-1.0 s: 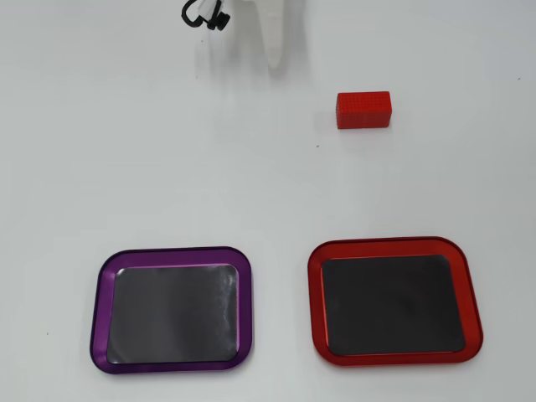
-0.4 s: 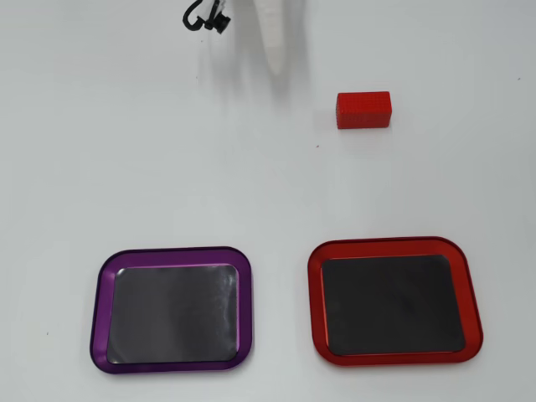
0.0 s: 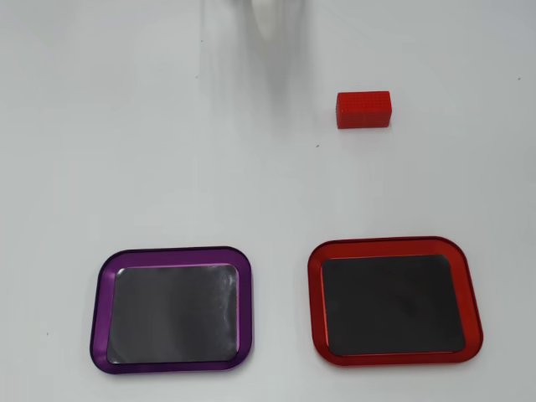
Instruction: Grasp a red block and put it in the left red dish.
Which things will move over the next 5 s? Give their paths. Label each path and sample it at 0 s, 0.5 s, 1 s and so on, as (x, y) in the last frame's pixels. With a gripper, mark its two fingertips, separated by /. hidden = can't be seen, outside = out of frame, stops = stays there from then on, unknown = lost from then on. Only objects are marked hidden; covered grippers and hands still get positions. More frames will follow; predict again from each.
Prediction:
red block: (363, 110) (363, 110) (363, 110) (363, 110) (365, 101) (372, 87) (386, 86) (400, 144) (415, 239) (427, 294) (436, 321)
white robot gripper: (268, 36)/(269, 39) (368, 68)/(366, 93) (373, 137)/(364, 95) (368, 144)/(360, 93) (370, 130)/(363, 89) (386, 104)/(375, 84) (406, 99)/(388, 86) (424, 155)/(403, 141) (442, 253)/(418, 232) (460, 248)/(426, 228) (477, 175)/(428, 162)

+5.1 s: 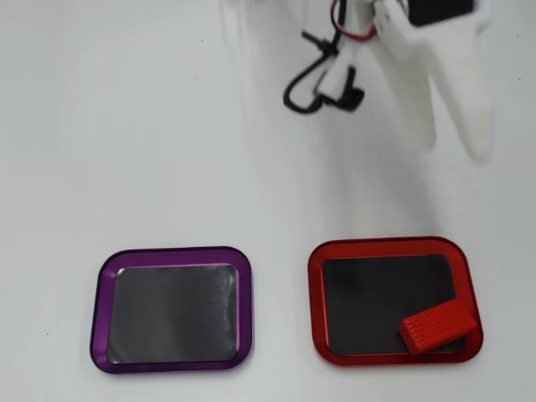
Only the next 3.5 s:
white robot gripper: (481, 160)/(429, 148) (409, 125)/(376, 117) (338, 91)/(322, 86) (280, 66)/(280, 64) (279, 76)/(278, 72) (276, 66)/(276, 63) stops

